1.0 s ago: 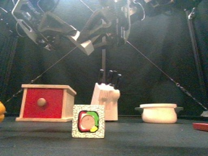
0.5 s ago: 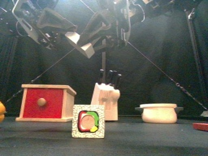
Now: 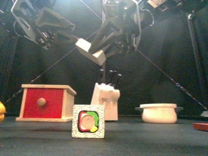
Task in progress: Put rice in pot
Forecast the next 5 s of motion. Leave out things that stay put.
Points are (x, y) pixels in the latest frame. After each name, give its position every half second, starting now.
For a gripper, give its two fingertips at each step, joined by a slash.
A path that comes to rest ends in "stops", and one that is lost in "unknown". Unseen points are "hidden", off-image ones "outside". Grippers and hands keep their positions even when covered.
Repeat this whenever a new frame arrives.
white wooden rice block: (91, 52) (125, 67) (143, 80) (156, 95) (157, 101) (159, 105) hidden hidden hidden hidden hidden
left gripper: (74, 27)/(79, 39) (72, 26)/(78, 40) (72, 27)/(78, 40) (73, 30)/(78, 43) (74, 36)/(80, 48) stops
right gripper: (90, 52)/(101, 57) (124, 67)/(135, 69) (141, 81)/(152, 80) (153, 96)/(163, 95) (154, 102)/(164, 102) (155, 106)/(166, 105) (156, 109)/(166, 108) (157, 112)/(166, 111) (156, 112)/(167, 111) (155, 113)/(168, 112) (153, 112)/(171, 112)

